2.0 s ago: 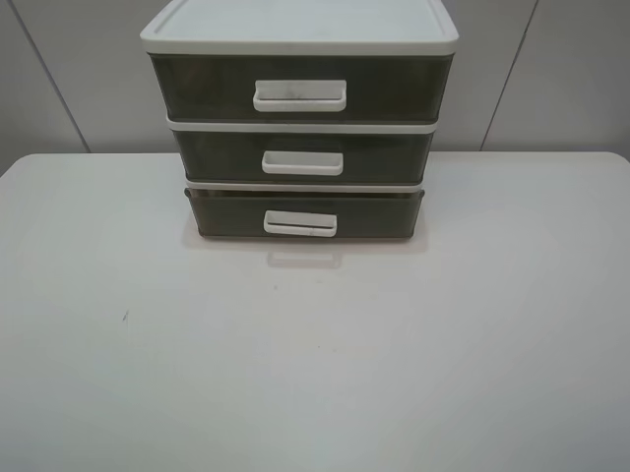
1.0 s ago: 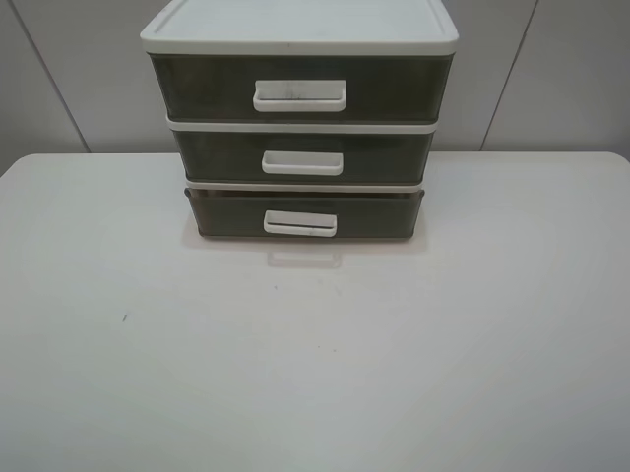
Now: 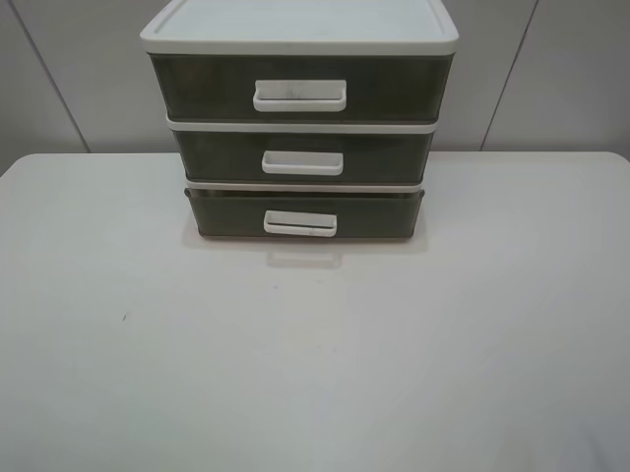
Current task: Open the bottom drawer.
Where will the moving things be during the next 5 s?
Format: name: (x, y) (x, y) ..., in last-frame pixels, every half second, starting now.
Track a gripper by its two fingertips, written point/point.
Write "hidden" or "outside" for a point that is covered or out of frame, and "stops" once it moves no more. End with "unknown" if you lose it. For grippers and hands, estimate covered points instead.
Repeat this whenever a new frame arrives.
black robot gripper: outside (419, 207)/(465, 137) (374, 269)/(400, 193) (350, 284)/(366, 207) (316, 274)/(327, 205) (312, 270)/(322, 202) (308, 265)/(316, 199) (305, 264)/(312, 202) (306, 267)/(312, 206) (306, 260)/(311, 212) (306, 247)/(308, 220)

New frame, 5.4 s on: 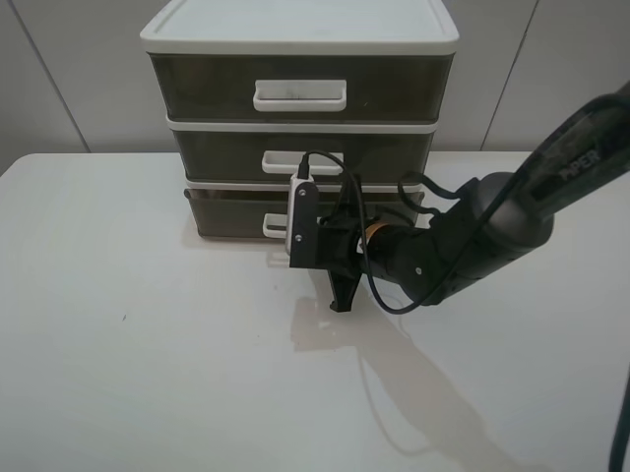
translucent brown drawer with white handle: (304, 212) (303, 216) (301, 226) (300, 233) (299, 239) (298, 244) stops
black robot gripper: (305, 235)/(306, 227) (304, 242)/(305, 234) (303, 262)/(304, 254) (301, 275)/(302, 267) (298, 286)/(299, 278) (296, 296)/(297, 287) (296, 314)/(297, 288) (305, 346)/(307, 264) (316, 308)/(336, 231) outside outside

